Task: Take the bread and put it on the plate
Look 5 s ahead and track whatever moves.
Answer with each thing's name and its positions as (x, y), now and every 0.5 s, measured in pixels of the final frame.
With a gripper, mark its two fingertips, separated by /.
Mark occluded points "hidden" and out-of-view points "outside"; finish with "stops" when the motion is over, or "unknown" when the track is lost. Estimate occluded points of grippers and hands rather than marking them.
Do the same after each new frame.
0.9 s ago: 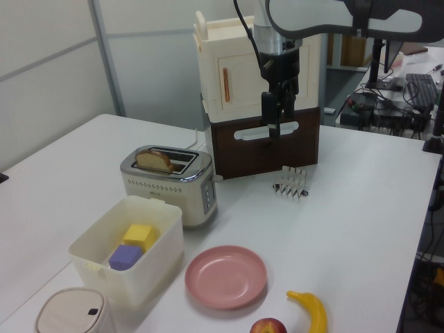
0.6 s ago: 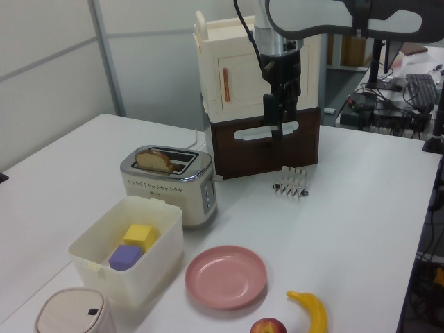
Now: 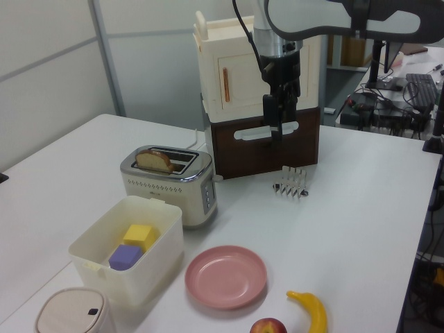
slice of bread: (156, 173) (156, 173) (156, 173) (156, 173) (156, 173) (156, 173) (156, 173) (154, 160) (150, 123) (187, 142) (233, 183)
gripper: (291, 121)/(277, 140) (289, 125)/(276, 144) (262, 132)/(247, 151) (226, 142)/(211, 160) (195, 146)/(179, 164) (177, 152)/(162, 169) (168, 164)/(166, 167) (165, 153)/(164, 155) (161, 112)/(160, 113) (195, 123)/(194, 125) (237, 159)/(236, 160)

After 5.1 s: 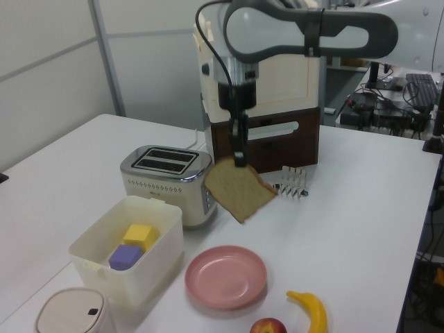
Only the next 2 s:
slice of bread: (239, 189) (249, 236) (234, 262) (228, 264) (228, 264)
gripper: (240, 164)/(240, 165) (246, 211)/(246, 213) (239, 228)/(242, 234) (238, 212)/(240, 226) (253, 167)/(244, 184)

